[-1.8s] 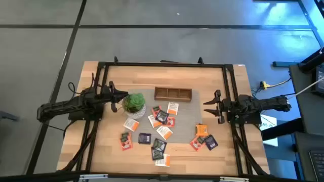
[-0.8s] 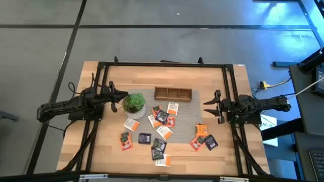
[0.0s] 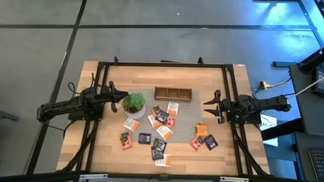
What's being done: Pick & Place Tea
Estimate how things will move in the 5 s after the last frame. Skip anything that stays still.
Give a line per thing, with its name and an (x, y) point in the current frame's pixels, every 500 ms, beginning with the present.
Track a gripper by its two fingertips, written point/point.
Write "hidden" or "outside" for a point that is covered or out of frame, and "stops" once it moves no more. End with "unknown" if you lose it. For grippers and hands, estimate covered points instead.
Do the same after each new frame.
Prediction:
robot's left gripper: (128, 93)/(129, 94) (128, 93)/(129, 94) (128, 93)/(129, 94) (128, 93)/(129, 94) (128, 93)/(129, 94) (128, 93)/(129, 94) (128, 93)/(129, 94) (128, 93)/(129, 94) (128, 93)/(129, 94) (128, 93)/(129, 94) (122, 88)/(122, 89)
robot's right gripper: (204, 110)/(203, 104) (204, 110)/(203, 104) (204, 110)/(203, 104) (204, 110)/(203, 104) (205, 107)/(205, 101) (205, 107)/(204, 101) (204, 105)/(204, 100) (203, 107)/(203, 102) (198, 111)/(199, 106) (196, 112)/(196, 108) (193, 109)/(194, 105)

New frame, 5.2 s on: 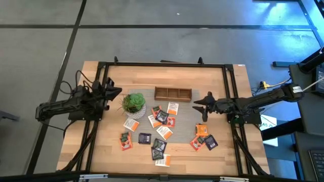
robot's left gripper: (123, 89)/(123, 90) (146, 89)/(146, 89) (173, 102)/(173, 102) (176, 114)/(176, 114) (174, 115)/(174, 115) (174, 117)/(174, 117) (174, 115)/(174, 115) (173, 114)/(173, 114) (173, 113)/(173, 113) (172, 113)/(172, 113) (172, 119)/(172, 119)

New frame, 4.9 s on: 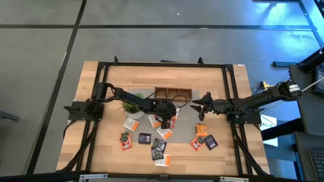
white and orange tea packet: (173, 113) (175, 118) (179, 119) (179, 119) (179, 119) (179, 116) (179, 115) stops
gray placemat: (165, 116) (165, 120) (168, 122) (168, 122) (168, 122) (168, 119) stops
wooden compartment box: (173, 95) (176, 99) (179, 101) (179, 101) (179, 101) (178, 99) stops
robot's right gripper: (190, 106)/(192, 102) (190, 107)/(191, 104) (188, 110)/(189, 107) (187, 121)/(187, 115) (189, 130)/(191, 120) (192, 126)/(195, 117) (192, 123)/(194, 114) (189, 121)/(192, 112) (183, 118)/(188, 110) (183, 115)/(188, 108) (183, 115)/(188, 108)

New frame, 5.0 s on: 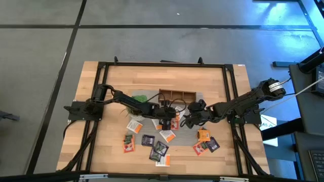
white and orange tea packet: (178, 113) (178, 113) (178, 113) (178, 113) (178, 113) (178, 112) (178, 112) (177, 112) (182, 106) (190, 97) (189, 94)
robot's right gripper: (183, 115)/(188, 108) (184, 113)/(190, 107) (185, 111)/(192, 106) (181, 114)/(187, 110) (179, 115)/(184, 111) (180, 113)/(183, 110) (181, 111)/(182, 110) (181, 111)/(181, 111) (185, 108)/(185, 108) (193, 94)/(193, 94) (192, 92)/(192, 92)

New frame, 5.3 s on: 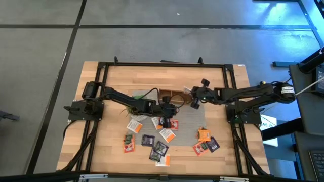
robot's left gripper: (177, 112)/(177, 112) (177, 112)/(177, 112) (177, 112)/(177, 113) (177, 115)/(177, 115) (177, 115)/(177, 115) (176, 118)/(176, 119) stops
robot's right gripper: (191, 91)/(191, 91) (191, 90)/(192, 88) (192, 88)/(194, 85) (191, 90)/(193, 87) (190, 93)/(191, 90) (189, 87)/(190, 83) (187, 90)/(188, 85) (187, 88)/(188, 87) (187, 87)/(187, 87) (191, 86)/(191, 86) (191, 88)/(191, 88)

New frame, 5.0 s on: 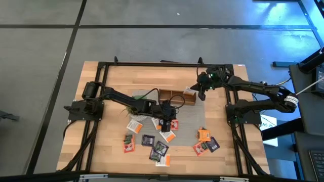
robot's left gripper: (176, 119)/(176, 119) (176, 119)/(176, 119) (176, 119)/(176, 119) (176, 119)/(176, 119) (174, 110)/(174, 110) (177, 101)/(177, 102) (182, 117)/(182, 118) (182, 132)/(182, 132) stops
robot's right gripper: (191, 88)/(191, 88) (191, 89)/(191, 89) (191, 87)/(192, 87) (191, 87)/(192, 85) (190, 84)/(190, 82) (189, 86)/(190, 84) (187, 105)/(186, 102) (196, 130)/(196, 128) (199, 139)/(199, 136) (204, 142)/(204, 139) (206, 144)/(206, 139)

